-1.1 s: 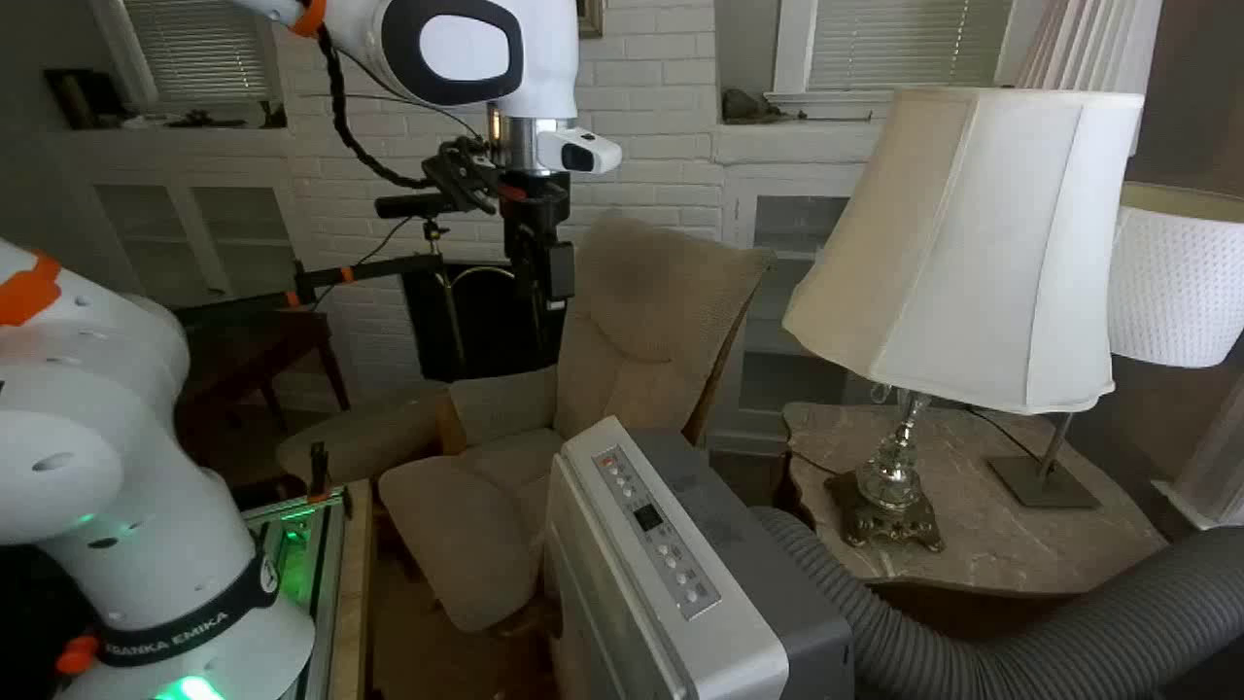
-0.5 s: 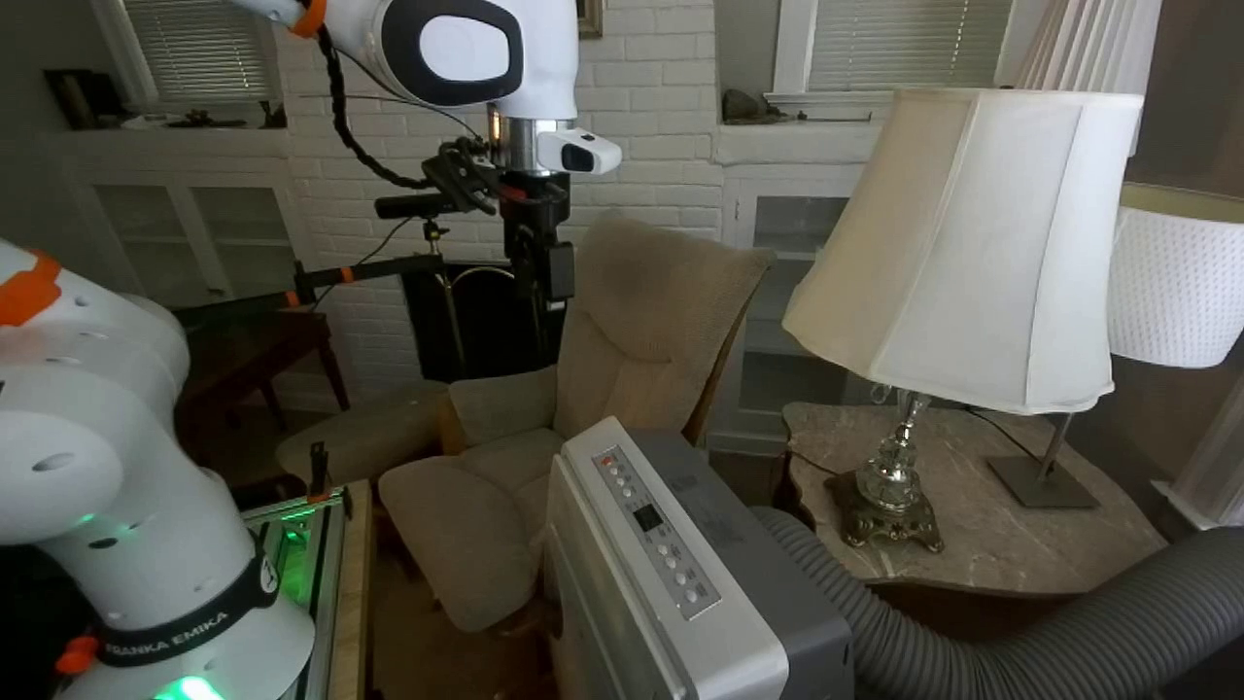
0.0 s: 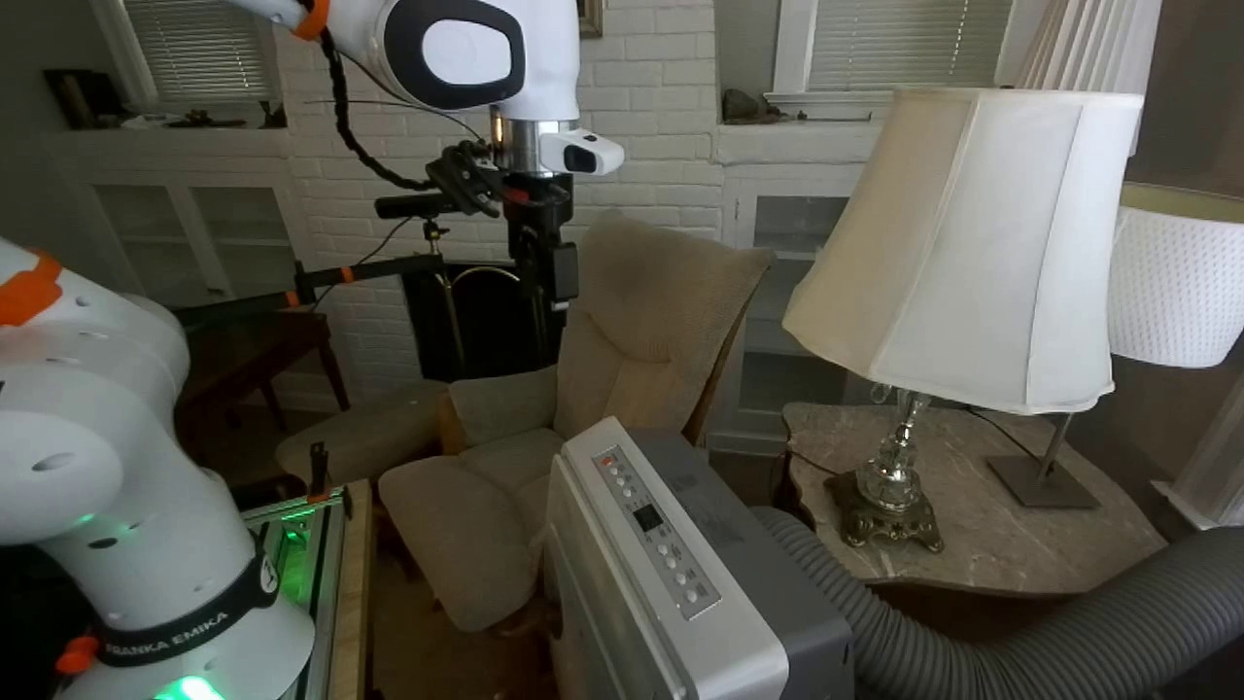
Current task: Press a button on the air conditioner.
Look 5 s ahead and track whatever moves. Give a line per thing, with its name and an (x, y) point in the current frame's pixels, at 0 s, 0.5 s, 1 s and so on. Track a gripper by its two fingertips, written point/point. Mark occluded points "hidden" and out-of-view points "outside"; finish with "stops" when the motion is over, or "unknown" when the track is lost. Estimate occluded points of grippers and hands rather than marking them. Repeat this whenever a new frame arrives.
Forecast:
gripper: (558, 328)/(531, 300) (576, 355)/(557, 324) (593, 403)/(582, 377) (620, 423)/(618, 419) (623, 425)/(623, 425) (637, 424)/(637, 424) (640, 440)/(640, 440) (625, 459)/(624, 458) (617, 471)/(617, 470) stops

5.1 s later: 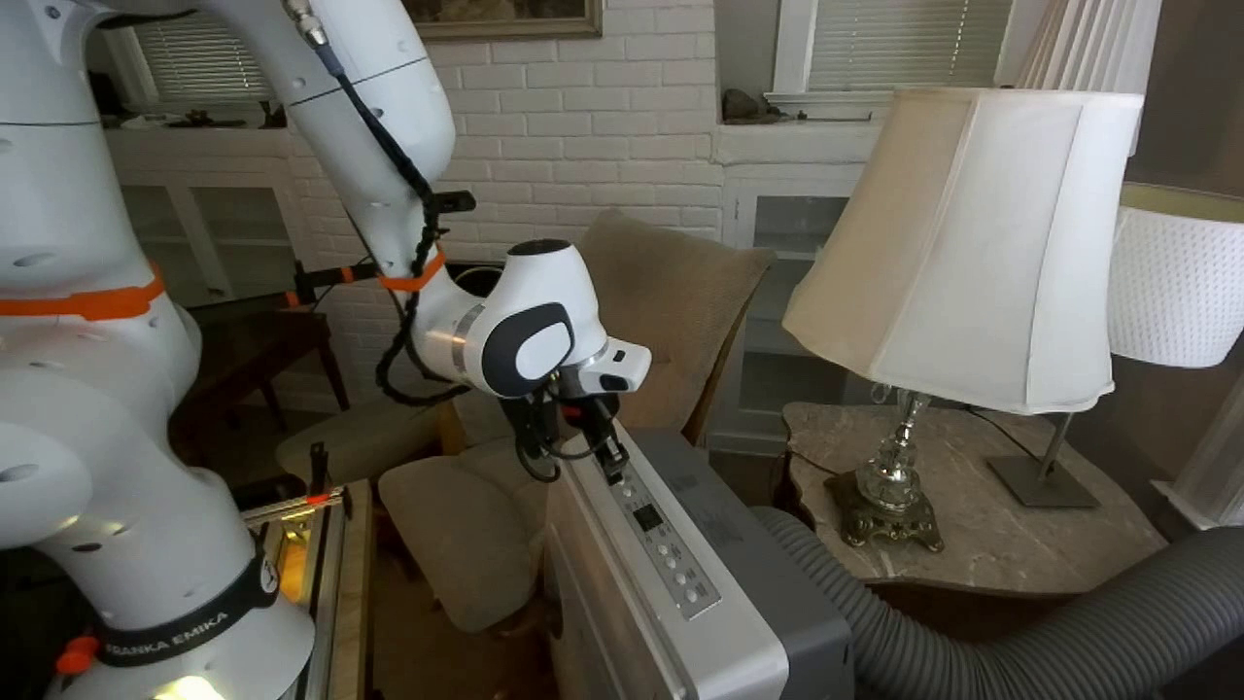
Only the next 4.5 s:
gripper: (615, 480)/(615, 480) (617, 488)/(617, 488) (621, 490)/(621, 489) (621, 492)/(621, 492) (621, 492)/(621, 492) (621, 493)/(621, 492) (611, 490)/(610, 489) (600, 471)/(597, 467) (628, 467)/(613, 440) (645, 452)/(629, 413)

